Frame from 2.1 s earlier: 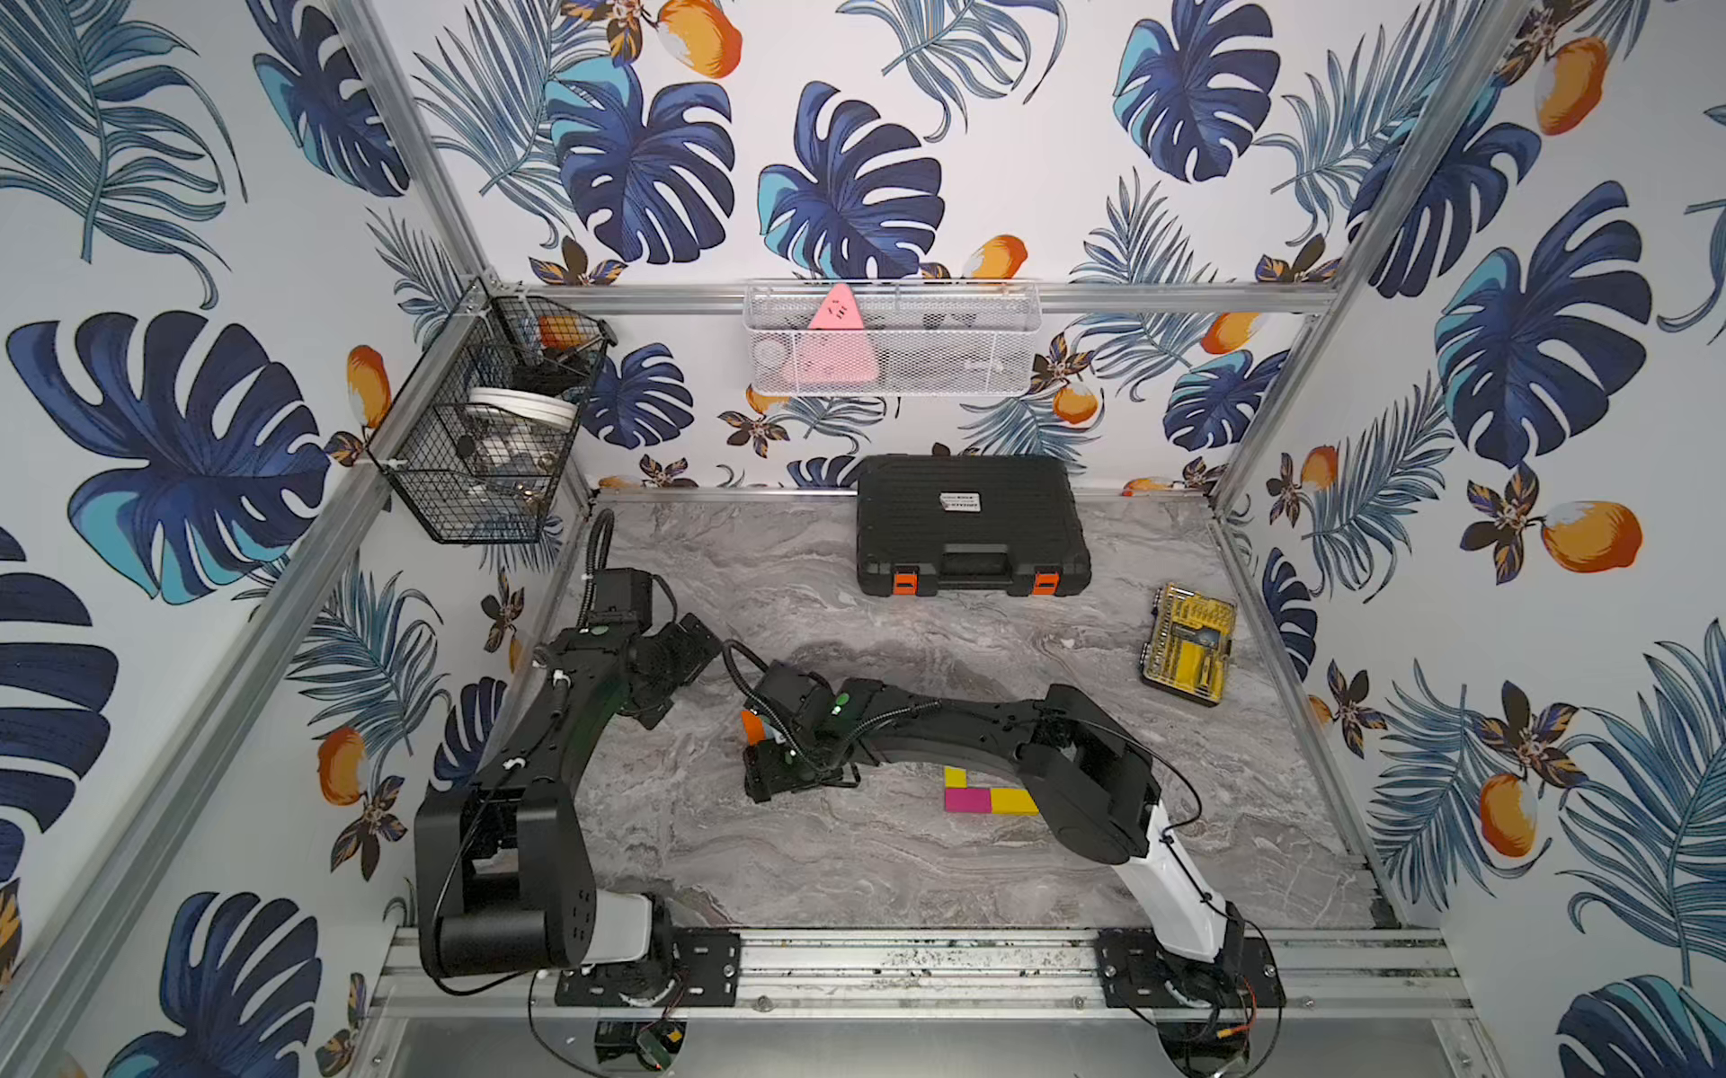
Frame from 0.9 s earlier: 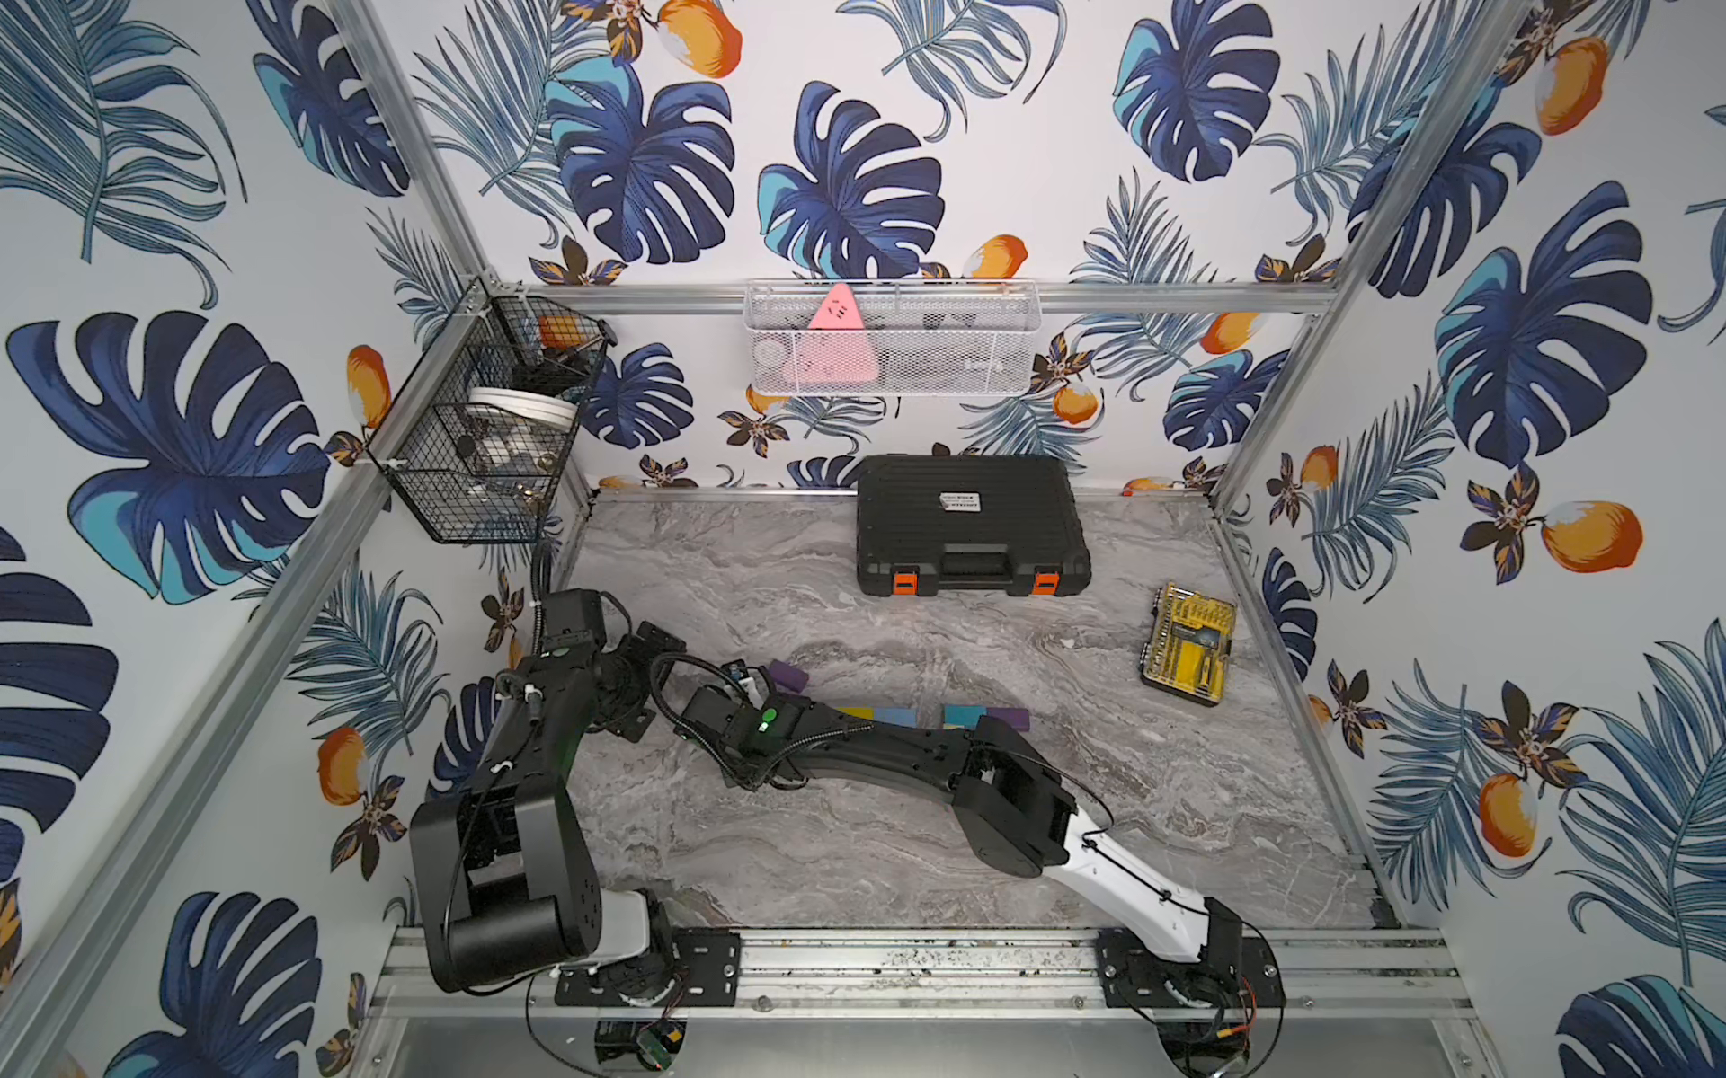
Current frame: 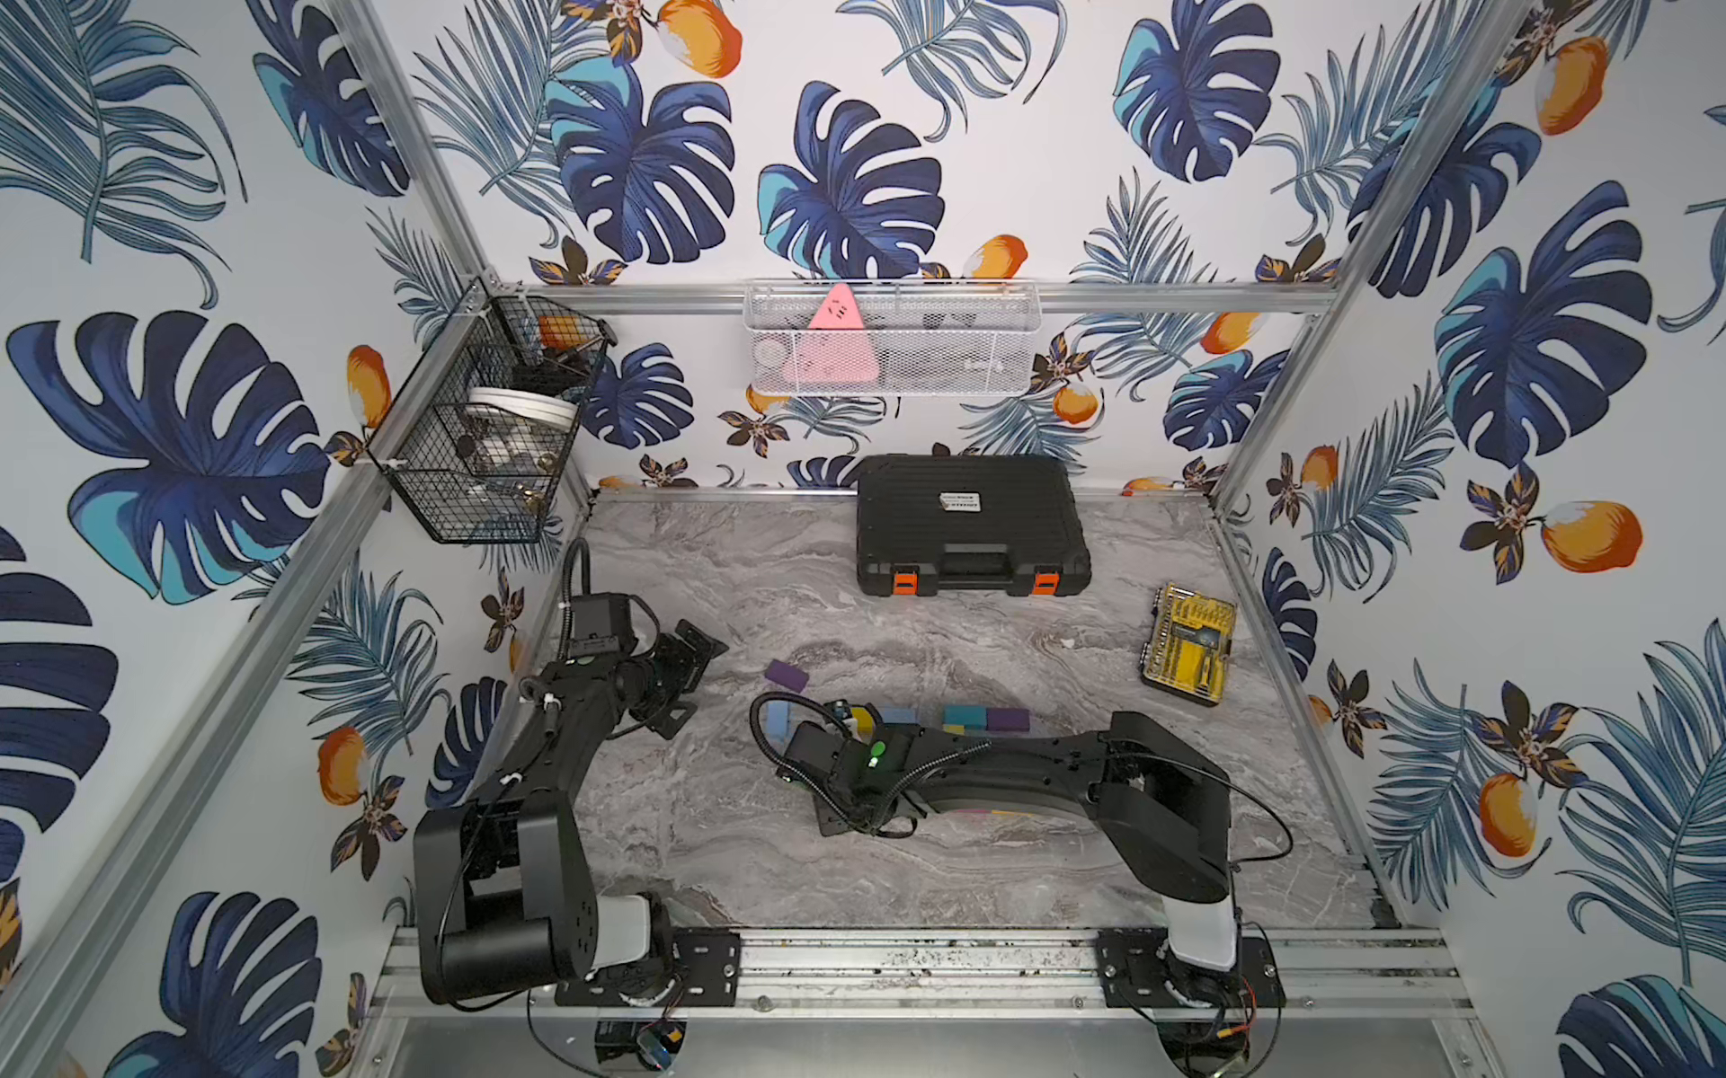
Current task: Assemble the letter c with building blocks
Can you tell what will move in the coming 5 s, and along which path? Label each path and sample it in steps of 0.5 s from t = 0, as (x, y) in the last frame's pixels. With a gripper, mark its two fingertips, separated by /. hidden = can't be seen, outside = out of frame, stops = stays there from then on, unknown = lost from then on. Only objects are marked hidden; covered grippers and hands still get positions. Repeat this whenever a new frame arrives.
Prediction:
left gripper: (725, 647)/(690, 714) (760, 663)/(720, 725) (774, 673)/(734, 731) (782, 676)/(744, 733) (785, 682)/(750, 744) (782, 687)/(755, 749) (782, 687)/(757, 749) (785, 689)/(759, 749) (791, 691)/(762, 749) stops
right gripper: (820, 811)/(847, 803) (820, 800)/(847, 795) (847, 812)/(874, 805) (863, 822)/(890, 814) (855, 825)/(885, 817) (839, 817)/(868, 808) (837, 809)/(867, 801) (850, 791)/(878, 784) stops

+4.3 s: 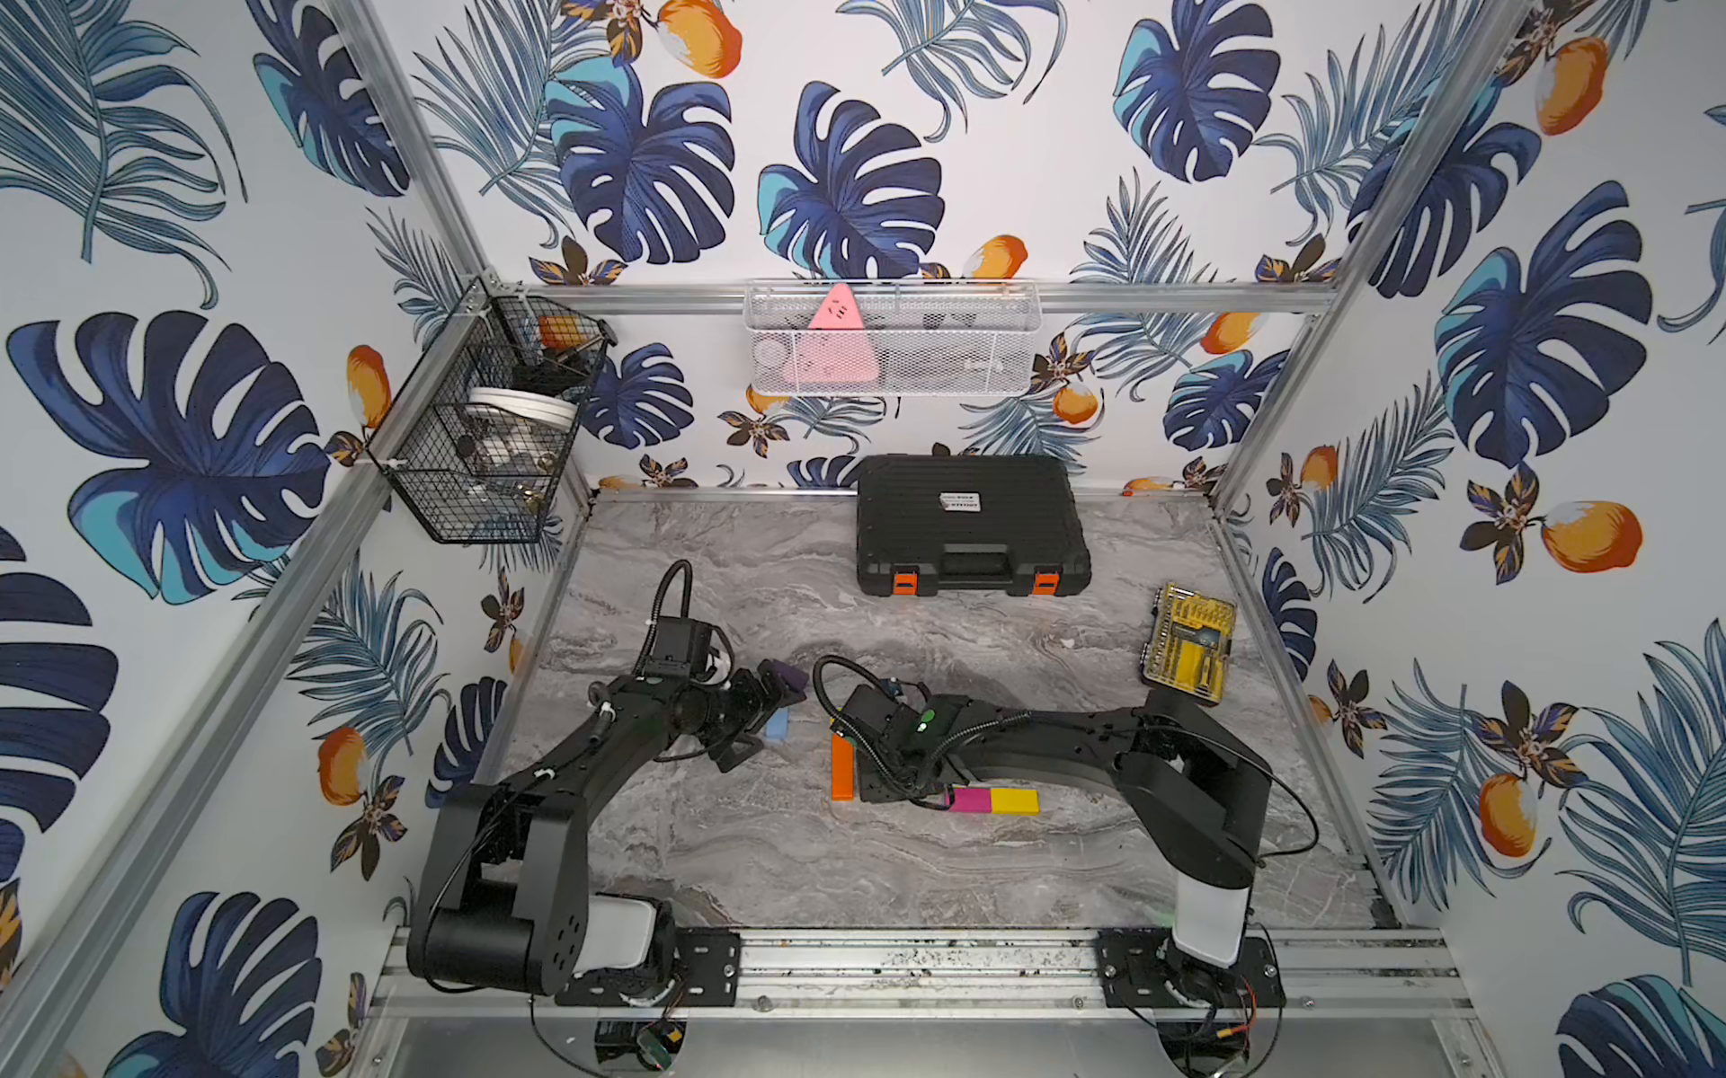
right gripper: (860, 782)/(887, 776) (858, 782)/(885, 776) (856, 782)/(883, 776) (850, 773)/(877, 768) (841, 760)/(868, 755) (843, 757)/(870, 752) (845, 771)/(872, 765) (832, 816)/(861, 808) (835, 814)/(865, 806) (843, 803)/(868, 790) (855, 796)/(868, 770)

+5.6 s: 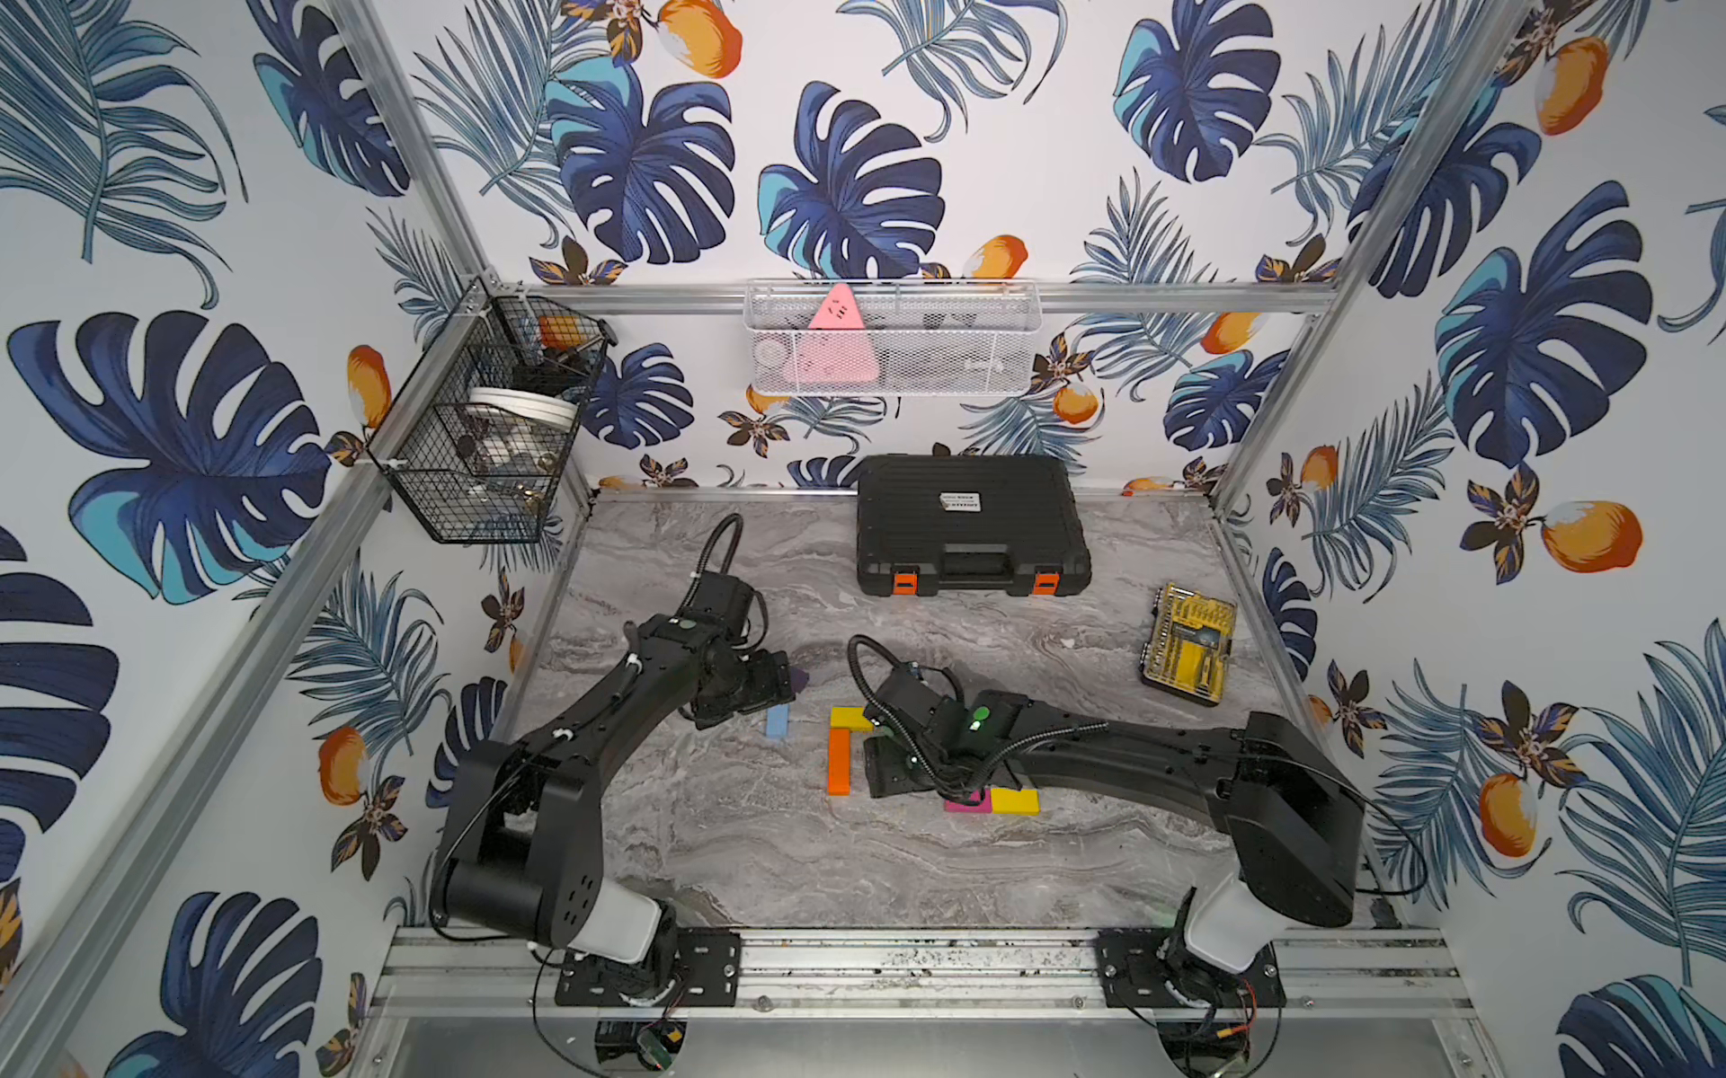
light blue block: (777, 720) (777, 720) (778, 720) hidden hidden (866, 838) (866, 838) (866, 838) hidden hidden hidden
left gripper: (796, 674)/(777, 706) (801, 708)/(754, 716) (804, 722)/(749, 721) (808, 724)/(762, 722) (859, 803)/(820, 792) (888, 849)/(847, 830) (852, 760)/(829, 765) (800, 667)/(782, 703) (771, 655)/(726, 698) stops
right gripper: (868, 787)/(868, 747) (890, 773)/(890, 735) (901, 766)/(901, 727) (907, 762)/(907, 722) (936, 771)/(936, 731) (953, 780)/(953, 740) (920, 810)/(910, 772) (874, 854)/(852, 823) (856, 877)/(829, 850) (856, 863)/(831, 836) (857, 845)/(829, 825)

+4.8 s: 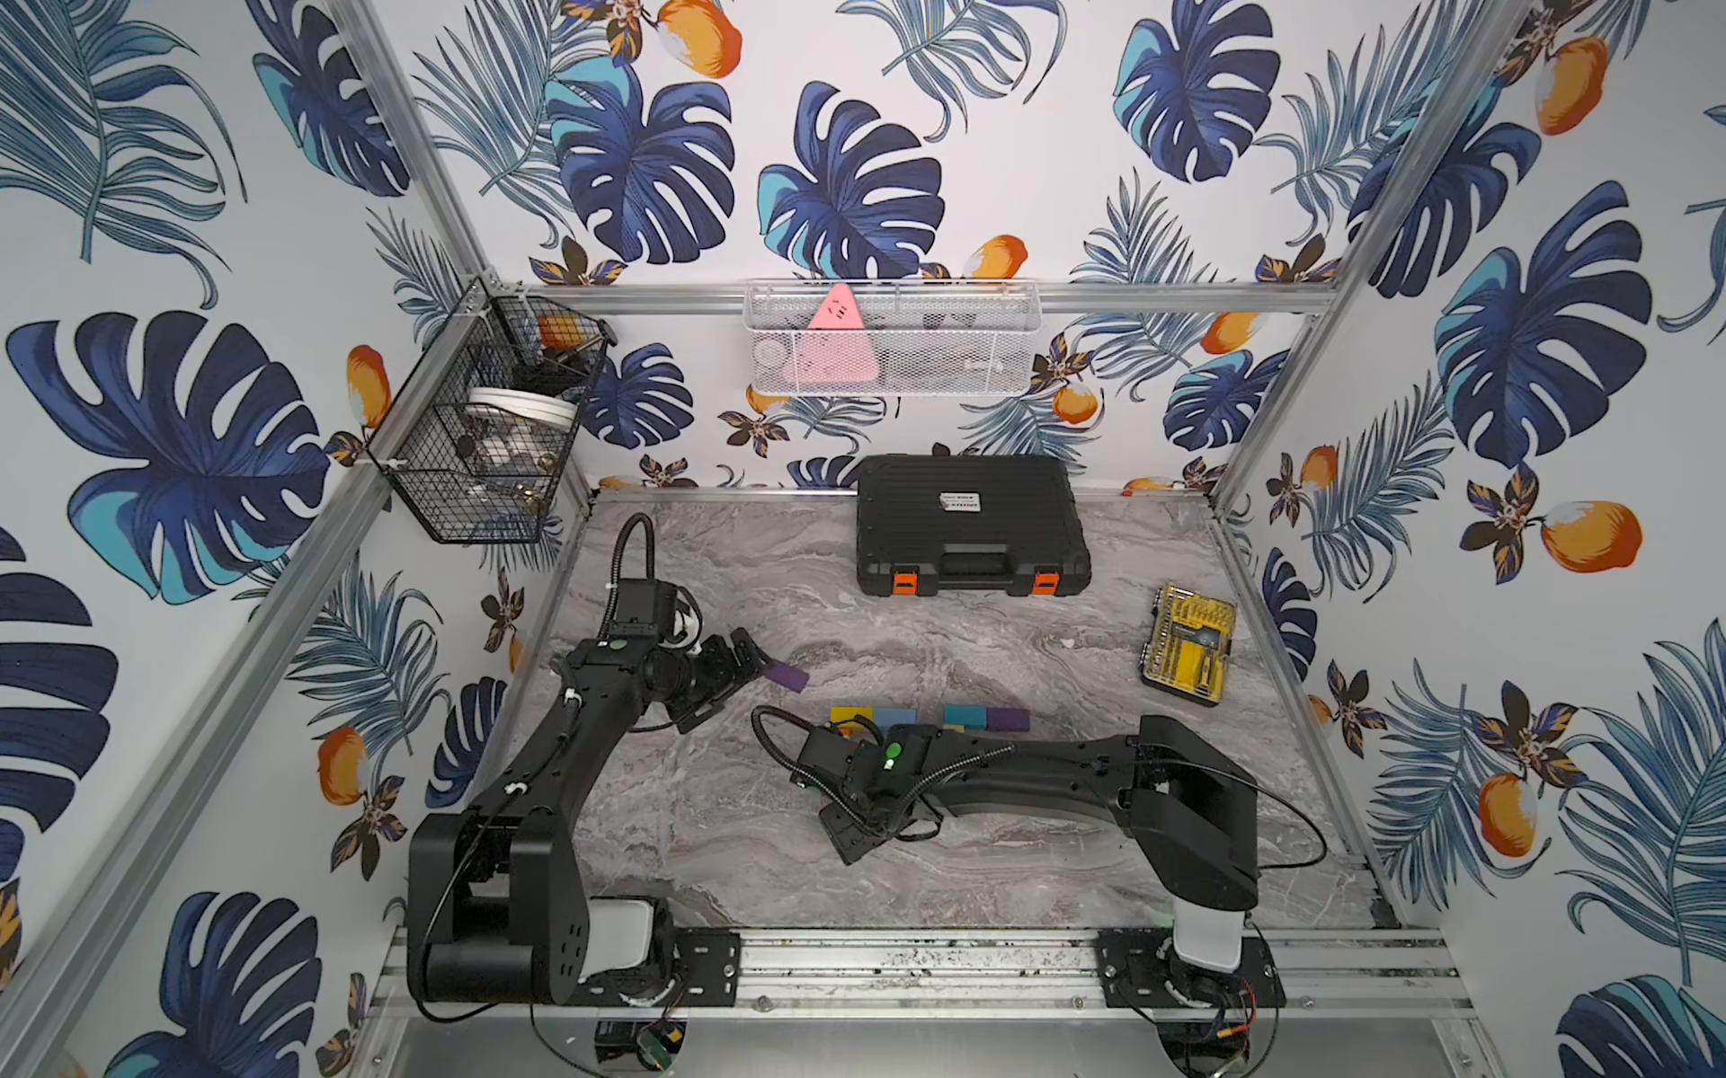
right gripper: (855, 849)/(831, 822) (860, 838)/(825, 830) (855, 838)/(820, 827) (849, 833)/(814, 824) (857, 820)/(827, 808) (879, 822)/(866, 790) (871, 868)/(844, 838) (870, 863)/(843, 833) (866, 853)/(839, 823) stops

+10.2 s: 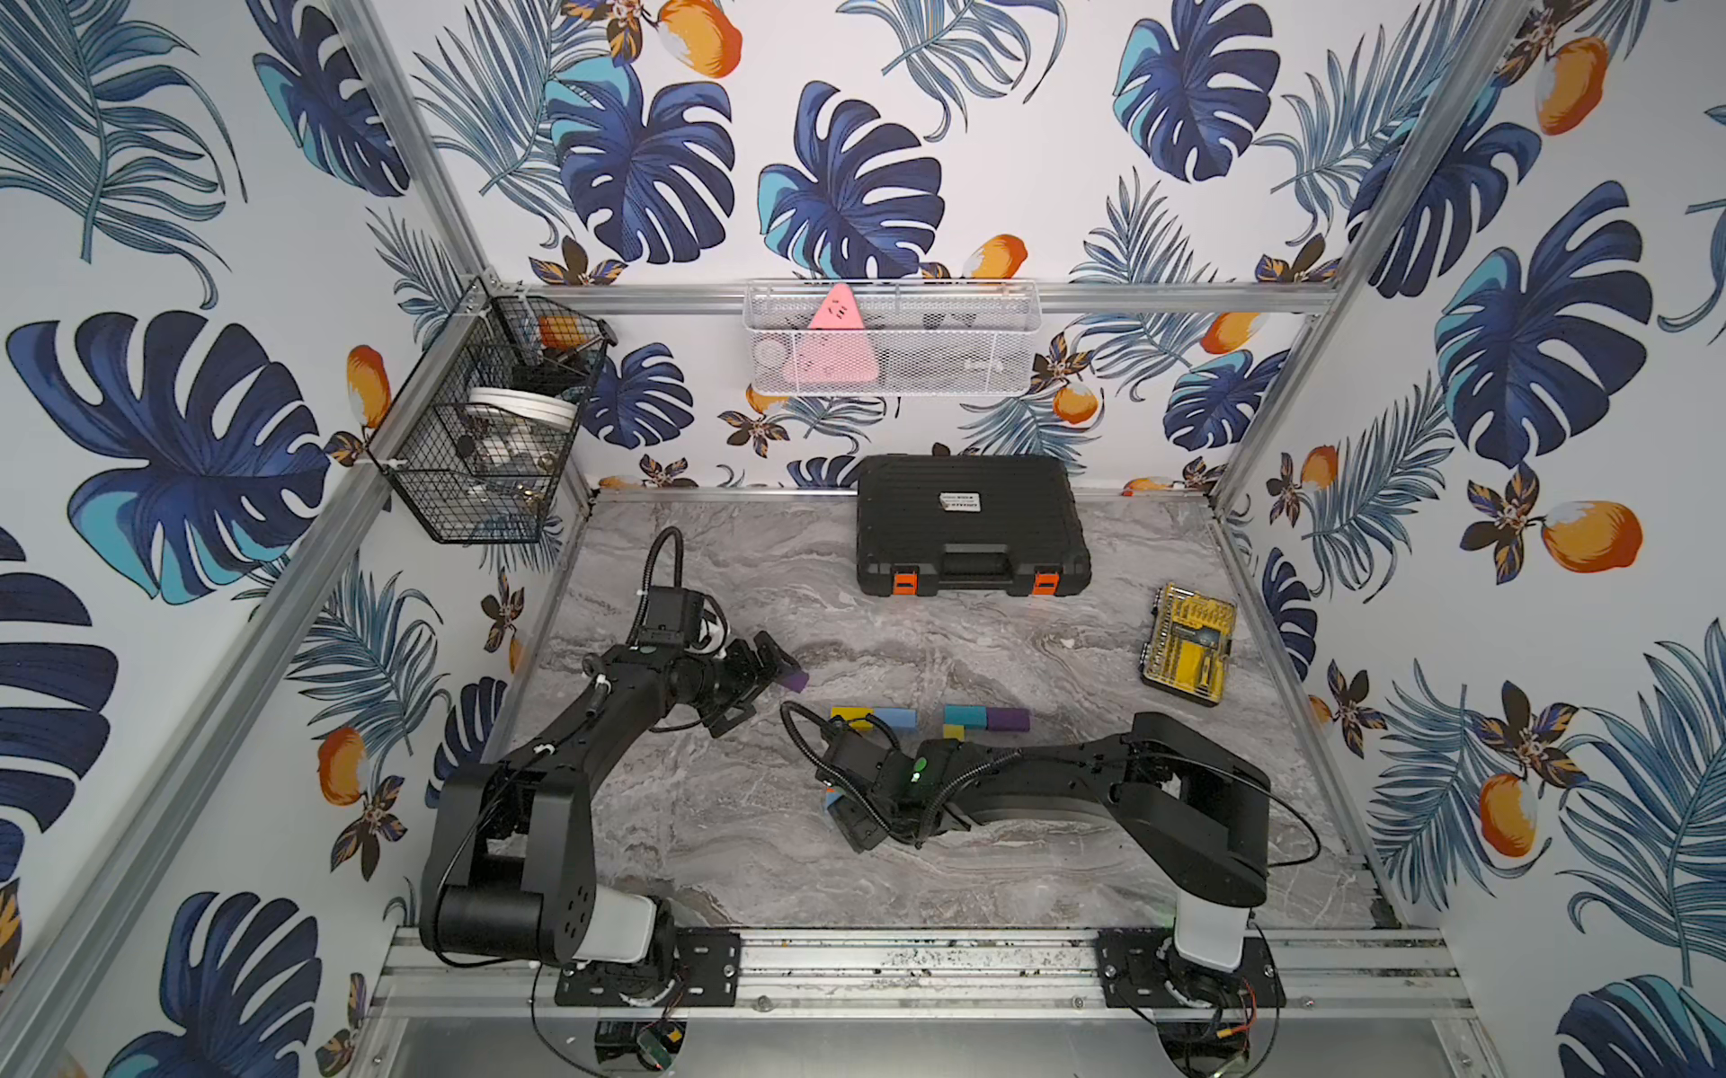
purple block: (785, 674) (785, 674) (785, 674) hidden hidden hidden hidden (909, 798) hidden hidden hidden
left gripper: (790, 663)/(752, 714) (790, 660)/(752, 711) (755, 623)/(717, 679) (743, 617)/(710, 675) (738, 614)/(707, 672) (759, 623)/(725, 679) (780, 633)/(742, 686) (793, 640)/(753, 691) stops
right gripper: (863, 841)/(836, 811) (860, 835)/(833, 806) (809, 706)/(796, 674) (802, 702)/(784, 672) (805, 708)/(783, 681) (852, 756)/(829, 729) (899, 804)/(876, 777) (927, 839)/(901, 812) (920, 856)/(892, 830) stops

